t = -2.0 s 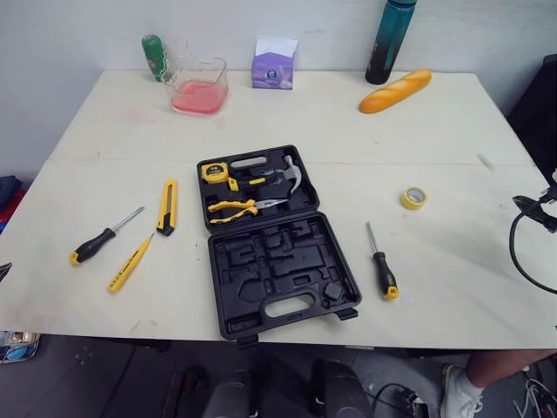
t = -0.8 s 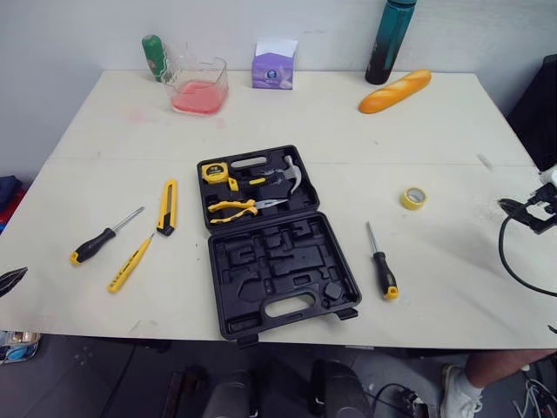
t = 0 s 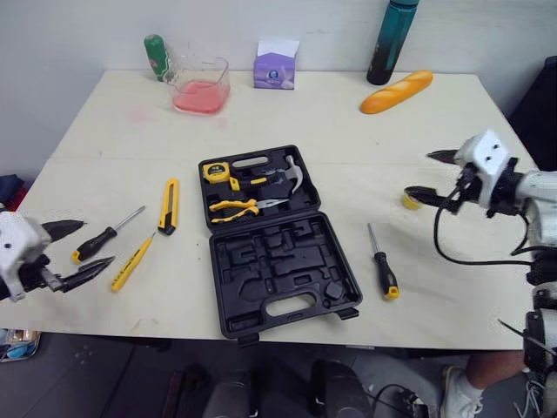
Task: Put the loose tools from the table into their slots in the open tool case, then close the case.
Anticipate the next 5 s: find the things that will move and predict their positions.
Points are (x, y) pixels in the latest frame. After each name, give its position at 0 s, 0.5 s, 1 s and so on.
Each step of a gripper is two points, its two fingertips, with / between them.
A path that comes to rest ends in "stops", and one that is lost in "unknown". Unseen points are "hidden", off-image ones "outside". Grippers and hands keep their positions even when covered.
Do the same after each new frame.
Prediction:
black tool case: (273, 245) (273, 245) (273, 245) (276, 245) (278, 249) (279, 256) (279, 260) stops
left gripper: (87, 223)/(115, 257) (171, 239)/(172, 242) (203, 240)/(204, 243) (211, 237)/(212, 241) (217, 236)/(218, 241) (220, 237)/(220, 242) (225, 235)/(225, 240) (215, 231)/(215, 236) (146, 230)/(146, 234) (42, 243)/(42, 246) outside
right gripper: (404, 190)/(426, 155) (360, 203)/(361, 199) (342, 209)/(343, 205) (328, 210)/(329, 205) (326, 219)/(327, 215) (332, 235)/(333, 231) (336, 244)/(337, 239) (348, 238)/(349, 234) (413, 220)/(421, 210) (504, 230)/(535, 198) (523, 233)/(543, 203)

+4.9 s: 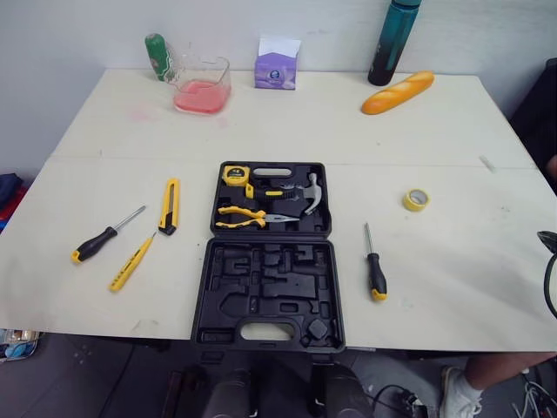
black and yellow flathead screwdriver: (104, 238) (104, 238) (104, 238) (104, 238) (104, 238) (105, 238) (117, 222) (185, 208) (249, 232) (261, 245) (265, 248)
left gripper: outside outside (25, 252)/(57, 273) (59, 239)/(88, 258) (88, 236)/(115, 252) (95, 243)/(114, 253) (108, 228)/(119, 238) (174, 210)/(176, 227) (235, 230)/(229, 244) (249, 242)/(243, 253) (254, 245)/(248, 256)
right gripper: (537, 233)/(555, 205) (466, 231)/(485, 195) (396, 228)/(413, 185) (355, 241)/(368, 191) (343, 250)/(354, 197) (341, 253)/(351, 200) (352, 260)/(360, 207) (374, 262)/(383, 213) (379, 262)/(393, 217) (377, 268)/(389, 222) (371, 272)/(383, 226)

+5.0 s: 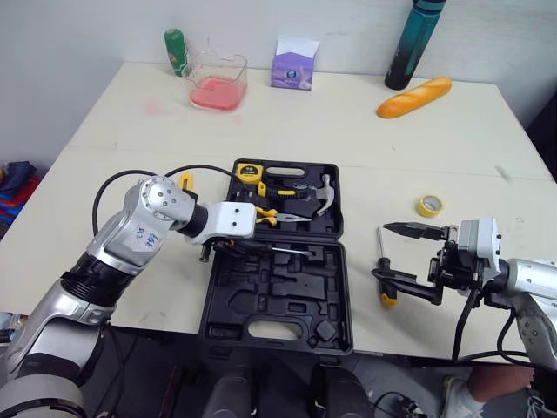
left gripper: (254, 245)/(248, 256) (255, 244)/(250, 255) (266, 226)/(258, 259) (268, 222)/(264, 236) (266, 232)/(265, 238) (264, 244)/(263, 249) (265, 247)/(264, 253) (259, 245)/(258, 250) (177, 223)/(194, 245) (66, 225)/(103, 249) (40, 223)/(80, 243)
right gripper: (371, 272)/(383, 226) (369, 272)/(381, 226) (368, 271)/(381, 225) (368, 270)/(381, 223) (366, 268)/(380, 222) (366, 267)/(380, 223) (364, 270)/(378, 225) (375, 264)/(391, 221) (456, 239)/(490, 206) (533, 229)/(554, 205) (535, 227)/(555, 207)

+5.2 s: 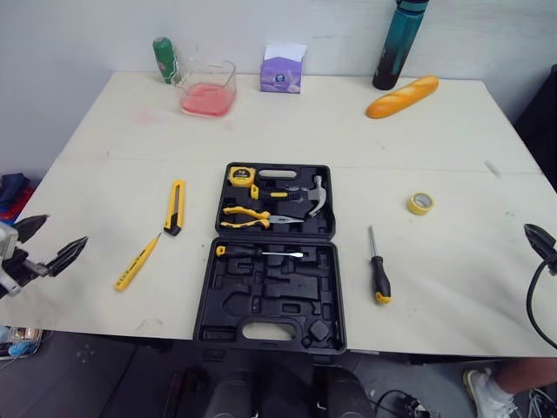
black and yellow Phillips screwdriver: (381, 267) (381, 267) (381, 267) (381, 267) (384, 267) (368, 265) (339, 262) (311, 259) (300, 263) (291, 266) (291, 267)
left gripper: (49, 215)/(88, 237) (164, 206)/(180, 245) (218, 217)/(229, 262) (240, 229)/(245, 279) (249, 235)/(252, 286) (238, 241)/(243, 290) (214, 247)/(223, 292) (190, 253)/(204, 293) (186, 256)/(201, 296) stops
right gripper: (524, 226)/(555, 206) (451, 236)/(486, 215) (399, 267)/(430, 251) (373, 286)/(404, 277) (381, 288)/(401, 278) (369, 283)/(382, 273) (343, 275)/(352, 263) (318, 266)/(323, 253) (307, 270)/(311, 256) (300, 272)/(304, 258) (305, 271)/(311, 248)

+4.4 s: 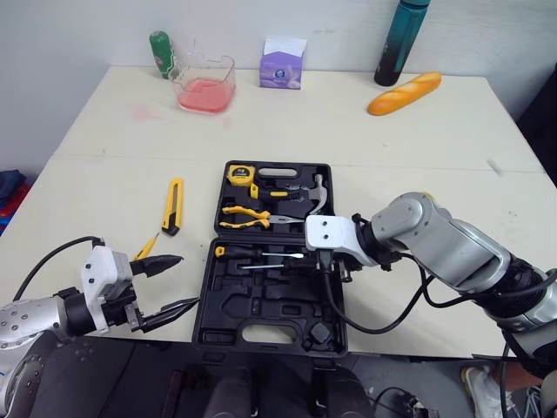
left gripper: (184, 259)/(199, 299) (184, 258)/(201, 298) (184, 257)/(202, 297) (187, 256)/(204, 298) (194, 255)/(208, 300) (196, 258)/(208, 305) (191, 262)/(204, 307) (188, 263)/(202, 308) (169, 252)/(187, 293) outside outside
right gripper: (298, 273)/(302, 259) (304, 272)/(310, 250) (310, 271)/(317, 240) (306, 269)/(313, 240) (288, 266)/(291, 254) (278, 265)/(279, 260) (276, 266)/(278, 260) (276, 268)/(278, 263) (308, 259)/(311, 253) (445, 232)/(477, 213) (529, 227)/(555, 206)

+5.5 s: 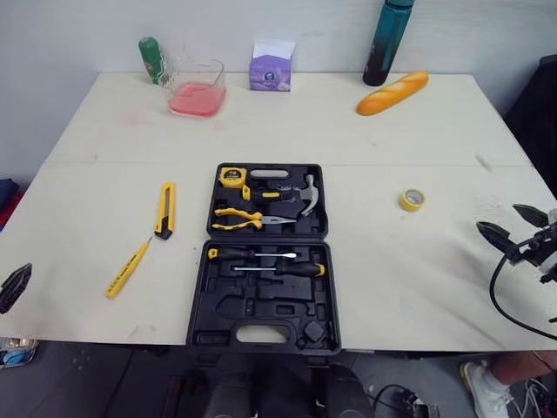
yellow voltage tester pen: (131, 266) (131, 266) (131, 266) (132, 265) (136, 265) (159, 257) (210, 249) (242, 269) (246, 276) (250, 275) (250, 275)
left gripper: (29, 263)/(31, 267) (82, 262)/(113, 282) (103, 263)/(136, 280) (124, 262)/(150, 277) (129, 266)/(140, 273) (153, 256)/(161, 267) (205, 244)/(205, 260) (236, 261)/(229, 277) (239, 268)/(233, 282) (243, 268)/(237, 281) (247, 264)/(241, 283)
right gripper: (476, 224)/(513, 206) (396, 237)/(408, 198) (343, 282)/(342, 228) (333, 283)/(332, 226) (334, 284)/(334, 228) (344, 282)/(343, 228) (354, 279)/(355, 226) (357, 291)/(358, 239) (355, 296)/(356, 244) (353, 297)/(355, 245) (351, 298)/(353, 246)

